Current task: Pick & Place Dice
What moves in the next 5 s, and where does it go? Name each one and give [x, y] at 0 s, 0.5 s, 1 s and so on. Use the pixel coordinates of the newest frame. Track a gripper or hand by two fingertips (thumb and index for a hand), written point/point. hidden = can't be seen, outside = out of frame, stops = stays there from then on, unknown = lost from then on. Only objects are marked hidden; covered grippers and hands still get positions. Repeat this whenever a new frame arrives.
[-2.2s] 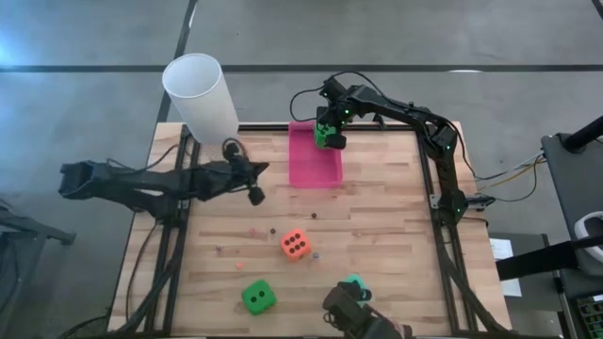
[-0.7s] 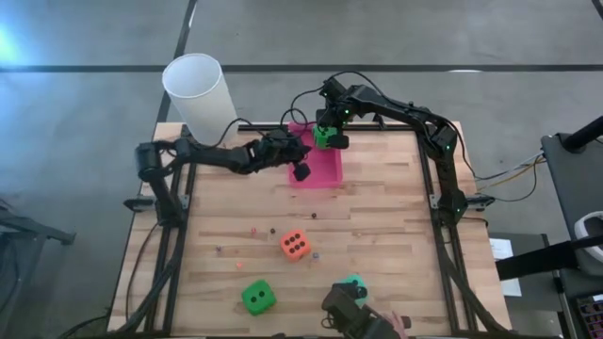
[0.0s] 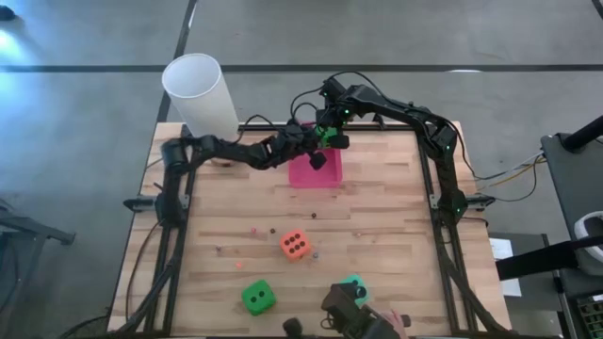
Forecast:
human hand: [375, 328]/[372, 314] [375, 328]/[372, 314] [375, 328]/[372, 314] [375, 328]/[372, 314] [372, 328]/[370, 314] [371, 329]/[369, 315] [370, 330]/[371, 317] [367, 331]/[370, 319] [361, 331]/[364, 319] [356, 330]/[357, 318] [359, 329]/[358, 315]
robot's left gripper: [323, 137]/[323, 138] [321, 138]/[322, 138] [319, 140]/[319, 141] [323, 138]/[323, 138] [321, 139]/[321, 139] [314, 142]/[314, 142] [312, 138]/[312, 139] [294, 146]/[294, 146] [274, 146]/[274, 147] stops
robot's right gripper: [327, 143]/[325, 123] [327, 143]/[325, 123] [327, 143]/[325, 123] [327, 143]/[324, 123] [325, 145]/[322, 125] [323, 145]/[319, 126] [324, 145]/[320, 125] [320, 145]/[316, 125] [305, 140]/[302, 119] [309, 139]/[307, 118] [313, 138]/[311, 117]

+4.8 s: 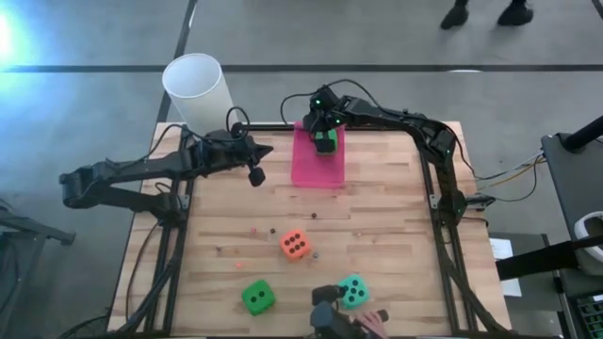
robot's left gripper: [273, 149]/[273, 149] [273, 149]/[273, 150] [273, 150]/[273, 150] [273, 149]/[273, 150] [273, 149]/[273, 150] [272, 151]/[273, 151] [278, 165]/[278, 166] [277, 191]/[277, 191] [278, 204]/[278, 204] [284, 213]/[284, 213] [290, 228]/[290, 228]
robot's right gripper: [310, 141]/[307, 120] [317, 133]/[315, 112] [323, 135]/[321, 113] [328, 138]/[329, 114] [341, 170]/[337, 145] [358, 187]/[352, 161] stops

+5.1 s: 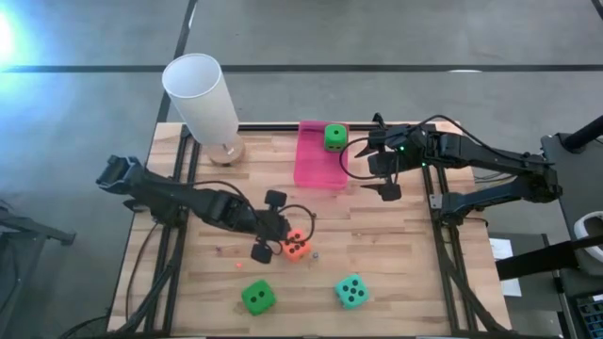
robot's left gripper: [290, 230]/[290, 230] [289, 238]/[289, 238] [291, 239]/[287, 247] [297, 236]/[284, 258] [299, 236]/[283, 257] [305, 234]/[287, 253] [304, 233]/[286, 251] [301, 235]/[282, 253] [303, 237]/[281, 250] stops

